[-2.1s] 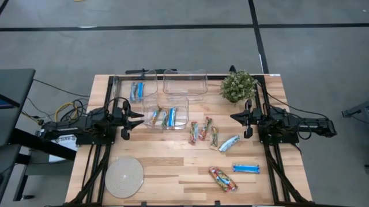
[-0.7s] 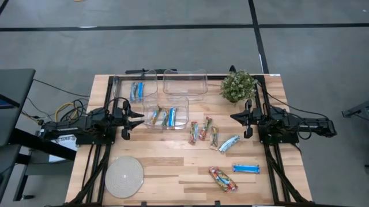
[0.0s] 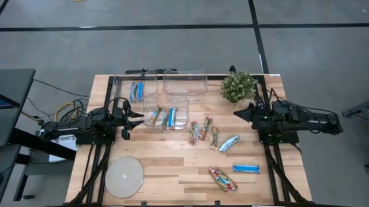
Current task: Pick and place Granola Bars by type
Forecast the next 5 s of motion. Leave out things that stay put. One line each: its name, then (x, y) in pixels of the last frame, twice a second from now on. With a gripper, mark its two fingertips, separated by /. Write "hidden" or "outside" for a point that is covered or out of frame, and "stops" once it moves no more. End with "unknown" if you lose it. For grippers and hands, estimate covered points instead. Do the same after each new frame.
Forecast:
light blue granola bar: (229, 143) (229, 143) (229, 143) (229, 143) (229, 143) (229, 144) (229, 144) (228, 144) (224, 142) (219, 137) (214, 128)
robot's right gripper: (233, 113)/(233, 113) (228, 122)/(228, 121) (231, 140)/(228, 132) (234, 143)/(230, 137) (233, 144)/(228, 137) (232, 144)/(227, 138) (231, 145)/(227, 140) (229, 144)/(228, 142) (226, 144)/(225, 142) (216, 140)/(215, 138) (214, 129)/(214, 127)

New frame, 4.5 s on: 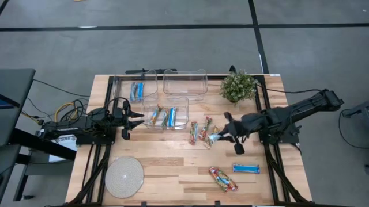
light blue granola bar: (219, 137) (214, 128) (210, 120) (199, 107) (182, 95) (173, 93) (174, 97) (176, 101) (176, 98) (178, 99) (179, 101)
robot's right gripper: (216, 140)/(215, 138) (214, 129)/(214, 127) (211, 125)/(210, 124) (196, 108)/(196, 106) (175, 95)/(175, 93) (171, 94)/(171, 92) (174, 98)/(174, 96) (175, 100)/(174, 99) (174, 100)/(175, 99) (176, 102)/(177, 102) (177, 102)/(178, 102)

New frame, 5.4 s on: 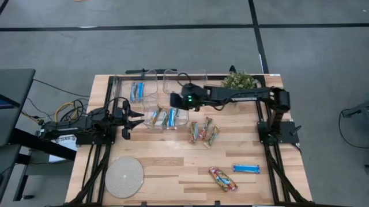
light blue granola bar: (176, 103) (172, 108) (172, 112) (172, 114) (171, 115) stops
robot's right gripper: (173, 106)/(174, 106) (170, 107)/(171, 107) (171, 113)/(172, 113) (170, 114)/(172, 115) (169, 114)/(173, 115) (161, 111)/(165, 112) (158, 109)/(162, 110) (169, 105)/(172, 103) (197, 100)/(201, 97) (212, 98)/(215, 94) (214, 117)/(214, 112)

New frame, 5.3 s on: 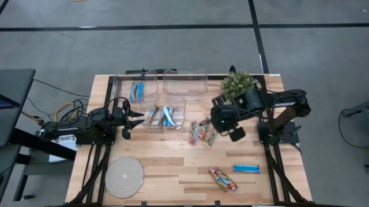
green and orange granola bar: (212, 137) (212, 137) (212, 137) (212, 137) (212, 137) (212, 137) (211, 137) (207, 137) (204, 136) (198, 131) (193, 126)
robot's right gripper: (221, 124)/(219, 119) (227, 129)/(224, 125) (221, 134)/(217, 131) (217, 139)/(214, 136) (217, 140)/(212, 133) (214, 139)/(209, 134) (212, 139)/(210, 137) (211, 139)/(209, 137) (203, 143)/(202, 141) (190, 134)/(189, 131) (188, 126)/(188, 124)

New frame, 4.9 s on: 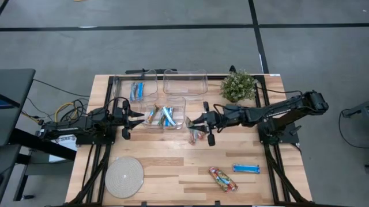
light blue granola bar: (169, 116) (169, 116) (169, 116) (169, 116) (169, 116) (169, 116) (169, 116) (169, 116) (169, 116) (170, 116) (177, 117)
green and orange granola bar: (193, 126) (191, 122) (190, 110) (189, 104) (189, 103) (185, 103) (174, 102) (174, 107) (179, 109) (179, 110) (174, 116)
robot's right gripper: (188, 127)/(188, 124) (188, 122)/(188, 120) (188, 109)/(188, 107) (187, 103)/(187, 102) (187, 102)/(187, 102) (183, 102)/(184, 102) (171, 101)/(172, 101) (173, 107)/(175, 107) (178, 110)/(180, 110) (179, 110)/(181, 110) (174, 115)/(176, 115)

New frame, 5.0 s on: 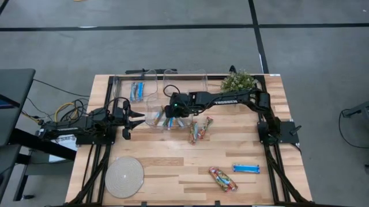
robot's right gripper: (174, 115)/(176, 115) (174, 115)/(176, 115) (168, 110)/(171, 109) (168, 124)/(170, 122) (185, 155)/(186, 152) (224, 162)/(224, 158) (243, 164)/(242, 160) (247, 169)/(246, 159) (251, 173)/(249, 163) (251, 175)/(249, 165) (247, 174)/(247, 164)

